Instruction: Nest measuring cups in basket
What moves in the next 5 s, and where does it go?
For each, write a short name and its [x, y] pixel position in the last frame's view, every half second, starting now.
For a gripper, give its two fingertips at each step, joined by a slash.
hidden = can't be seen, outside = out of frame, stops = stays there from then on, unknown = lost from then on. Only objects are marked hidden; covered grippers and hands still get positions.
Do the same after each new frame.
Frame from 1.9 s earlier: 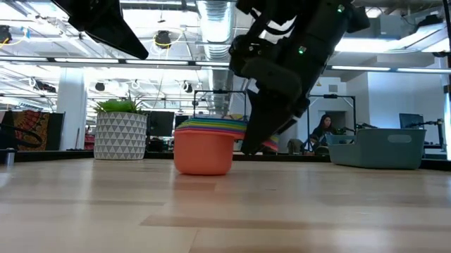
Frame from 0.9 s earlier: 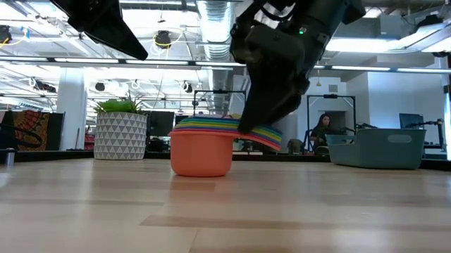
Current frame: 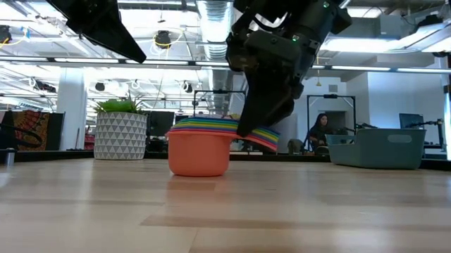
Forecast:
stack of colorful measuring cups: [207, 143] [206, 143] [205, 143] [206, 143] [207, 143] [204, 143] [202, 139] [208, 136] [216, 136] [232, 143] [274, 142]
robot's left gripper: [147, 56]/[147, 56] [148, 56]/[148, 56] [148, 57]/[148, 56] [148, 57]/[148, 56] [148, 57]/[148, 57] [147, 59]/[147, 58] [146, 59]/[146, 59] [145, 61]/[145, 61] [146, 62]/[146, 61] [152, 66]/[152, 66] [158, 66]/[158, 65]
robot's right gripper: [238, 135]/[245, 142] [240, 137]/[245, 143] [241, 145]/[245, 149] [241, 145]/[245, 149] [245, 144]/[248, 148] [239, 141]/[243, 144] [237, 138]/[241, 142] [236, 119]/[241, 125] [243, 117]/[248, 124] [258, 134]/[262, 138] [307, 137]/[309, 142]

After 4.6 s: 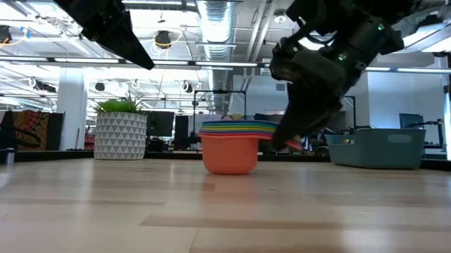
stack of colorful measuring cups: [237, 145] [287, 141] [319, 142] [321, 147] [321, 146] [321, 146] [321, 146] [320, 146] [320, 145] [322, 138] [334, 124]
robot's left gripper: [155, 65]/[156, 65] [160, 64]/[160, 63] [161, 63]/[161, 62] [161, 62]/[161, 62] [161, 62]/[161, 62] [167, 68]/[167, 68] [171, 87]/[171, 86] [175, 92]/[175, 91] [176, 94]/[176, 94] stops
robot's right gripper: [269, 143]/[273, 148] [323, 135]/[324, 139] [369, 156]/[367, 158] [366, 154]/[367, 159] [378, 141]/[380, 154] [328, 95]/[334, 114] [307, 119]/[316, 141] [305, 139]/[311, 157] [307, 144]/[311, 154] [308, 146]/[310, 151] [320, 132]/[322, 138]

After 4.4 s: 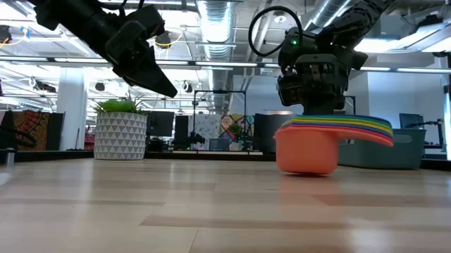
stack of colorful measuring cups: [319, 141] [331, 128] [343, 115] [353, 106] [356, 112] [361, 116] [364, 132] [362, 143] [356, 146] stops
teal plastic basket: [377, 149] [377, 149] [377, 149] [377, 149] [378, 149] [378, 149] [378, 149] [378, 149] [362, 148] stops
robot's left gripper: [176, 94]/[176, 94] [176, 95]/[177, 94] [180, 96]/[180, 95] [182, 93]/[183, 92] [183, 95]/[183, 94] [183, 96]/[184, 96] [180, 100]/[180, 100] [175, 106]/[175, 106] [171, 109]/[171, 109] stops
robot's right gripper: [308, 146]/[310, 151] [317, 140]/[318, 145] [331, 113]/[333, 118] [343, 101]/[345, 105] [348, 104]/[352, 107] [354, 106]/[358, 108] [358, 124]/[362, 124] [359, 138]/[364, 138] [344, 138]/[349, 139] [355, 139]/[360, 140] [356, 140]/[370, 139]

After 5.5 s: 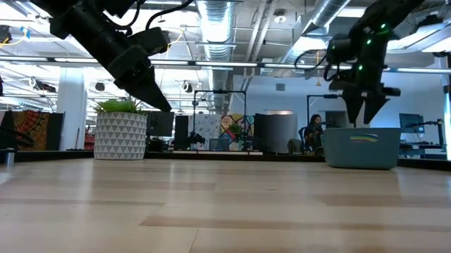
robot's left gripper: [170, 111]/[170, 111] [184, 65]/[185, 64] [155, 44]/[155, 41] [130, 34]/[130, 31] [120, 42]/[119, 40] [118, 47]/[117, 45] [117, 44]/[117, 42] [116, 37]/[114, 35] [119, 69]/[117, 67] stops
robot's right gripper: [350, 124]/[365, 125] [325, 74]/[335, 82] [300, 1]/[299, 8] [326, 8]/[325, 9] [364, 17]/[363, 18] [376, 37]/[375, 38] [358, 51]/[358, 51] [362, 53]/[362, 53] [372, 52]/[370, 54] stops

